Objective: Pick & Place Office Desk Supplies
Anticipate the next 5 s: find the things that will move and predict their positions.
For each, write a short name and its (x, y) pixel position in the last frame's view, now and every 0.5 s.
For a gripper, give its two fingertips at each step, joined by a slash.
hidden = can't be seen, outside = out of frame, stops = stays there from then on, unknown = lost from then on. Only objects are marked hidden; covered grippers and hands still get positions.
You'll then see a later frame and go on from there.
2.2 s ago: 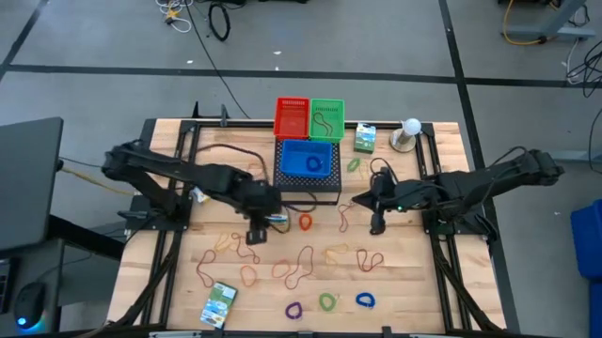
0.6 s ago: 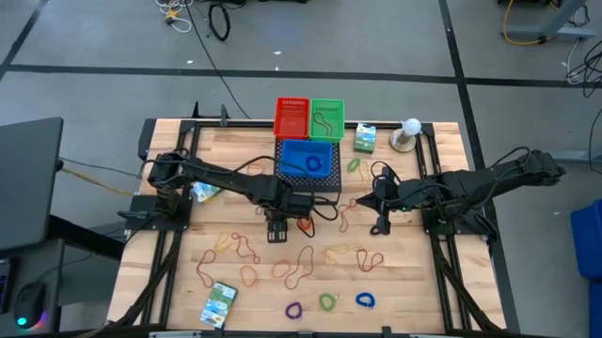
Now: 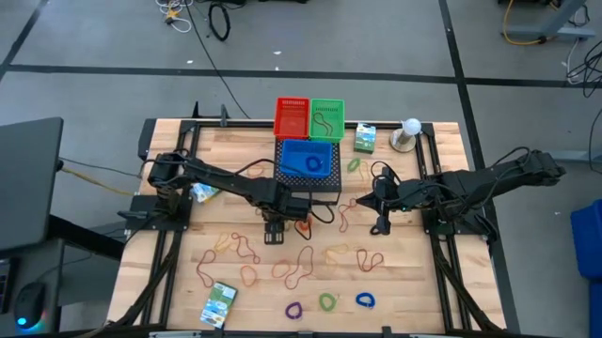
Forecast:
yellow snack packet: (277, 218) (283, 211) (280, 127) (290, 107) (293, 108) (293, 110) (293, 111) (293, 111) (293, 109) stops
robot's left gripper: (277, 216)/(277, 225) (278, 207)/(277, 213) (271, 122)/(272, 128) (282, 104)/(283, 109) (287, 104)/(288, 109) (288, 105)/(288, 111) (291, 105)/(291, 112) (289, 100)/(289, 112) (291, 92)/(291, 105) (282, 80)/(285, 95) (291, 123)/(291, 124)

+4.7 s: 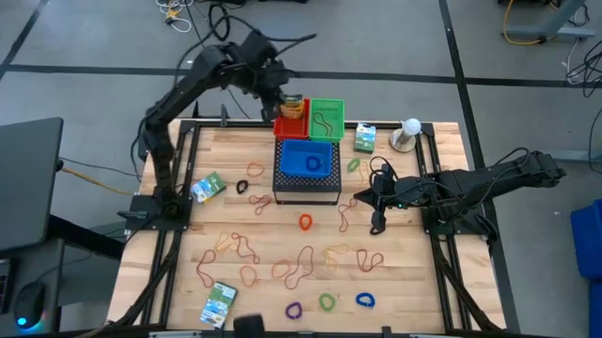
robot's left gripper: (282, 95)/(285, 104) (288, 140)/(288, 140) (282, 179)/(282, 180) (271, 192)/(271, 193) (271, 193)/(271, 193) (271, 194)/(271, 194) (271, 200)/(271, 200) (264, 205)/(264, 205) (261, 203)/(261, 204) (261, 195)/(261, 196) (260, 189)/(260, 190)
robot's right gripper: (354, 197)/(354, 196) (354, 195)/(354, 195) (358, 203)/(359, 203) (364, 243)/(366, 241) (359, 277)/(368, 272) (368, 300)/(369, 289) (327, 294)/(331, 281) (327, 301)/(329, 291) (328, 295)/(329, 292) (310, 263)/(311, 262) (296, 156)/(297, 155)

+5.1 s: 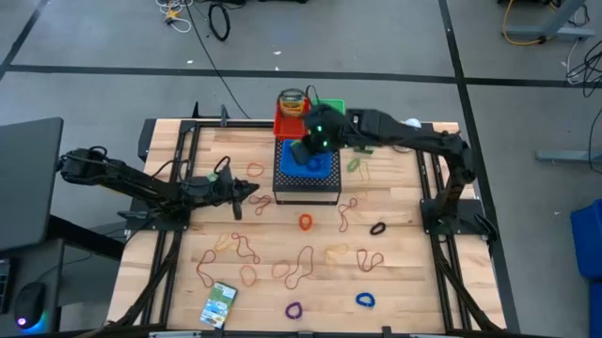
robot's left gripper: (259, 186)/(260, 187) (258, 183)/(258, 183) (259, 184)/(259, 184) (261, 191)/(261, 192) (268, 199)/(268, 200) (265, 215)/(266, 215) (252, 235)/(252, 236) (243, 250)/(242, 255) (250, 251)/(249, 261) (255, 254)/(253, 269) (254, 249)/(250, 264)
robot's right gripper: (300, 146)/(302, 145) (301, 151)/(303, 150) (294, 158)/(298, 155) (296, 155)/(303, 149) (302, 160)/(302, 160) (295, 171)/(295, 170) (330, 182)/(331, 182) (337, 183)/(337, 183) stops

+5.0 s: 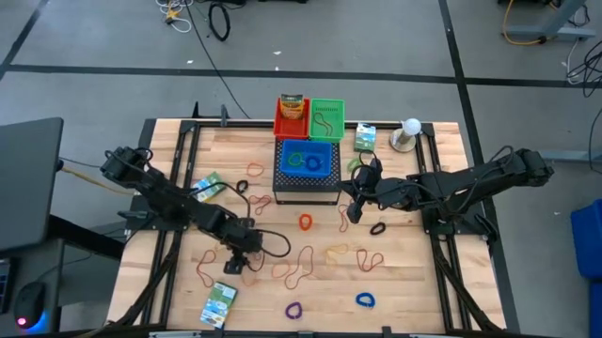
red rubber band: (245, 248) (245, 248) hidden hidden (270, 198) (291, 182) (303, 178) (304, 176) (303, 175) (302, 174) (303, 167)
robot's left gripper: (254, 249)/(250, 264) (254, 244)/(250, 257) (248, 247)/(248, 247) (253, 229)/(253, 229) (270, 192)/(270, 192) (290, 171)/(290, 171) (303, 176)/(303, 176) (303, 175)/(303, 175) (303, 171)/(303, 171) (303, 169)/(303, 169) (300, 161)/(300, 164)
robot's right gripper: (337, 184)/(337, 184) (337, 183)/(337, 183) (337, 182)/(338, 182) (338, 182)/(338, 182) (336, 186)/(336, 186) (328, 188)/(329, 187) (319, 190)/(322, 179) (300, 184)/(303, 172) (300, 177)/(301, 172) (301, 173)/(301, 173) (301, 171)/(301, 171)

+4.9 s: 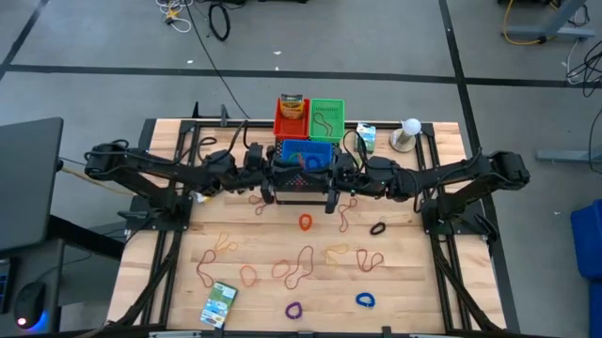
red rubber band: (301, 170) (310, 157) (320, 127) hidden (323, 123) stops
robot's left gripper: (302, 164)/(302, 167) (277, 146)/(279, 152) (268, 156)/(268, 157) (269, 156)/(269, 156) (267, 152)/(267, 153) (268, 154)/(268, 154) (270, 172)/(270, 172) (254, 208)/(254, 208) (223, 231)/(225, 234) (221, 243)/(224, 251) (218, 245)/(221, 253)
robot's right gripper: (301, 173)/(301, 173) (308, 154)/(308, 154) (322, 107)/(322, 107) (323, 117)/(324, 116) (320, 116)/(330, 113) (328, 127)/(331, 122) (326, 165)/(327, 164) stops

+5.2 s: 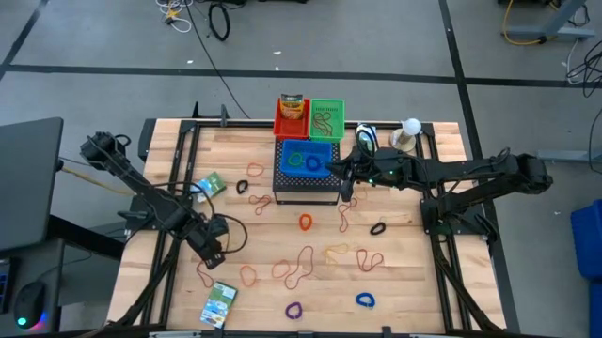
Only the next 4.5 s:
yellow rubber band: (225, 244) (225, 244) (228, 238) (231, 232) (234, 226) (258, 194) (275, 173) (290, 171) stops
robot's left gripper: (218, 246)/(221, 253) (220, 238)/(225, 250) (216, 243)/(221, 254) (220, 242)/(220, 242) (238, 220)/(238, 220) (260, 189)/(260, 189) (279, 167)/(279, 167) (293, 171)/(293, 171) stops
robot's right gripper: (325, 166)/(325, 165) (325, 166)/(325, 165) (325, 165)/(326, 164) (325, 165)/(326, 164) (325, 164)/(325, 163) (325, 166)/(325, 165) (320, 169)/(321, 166) (297, 180)/(299, 172) (290, 181)/(292, 174) (292, 174)/(292, 173)

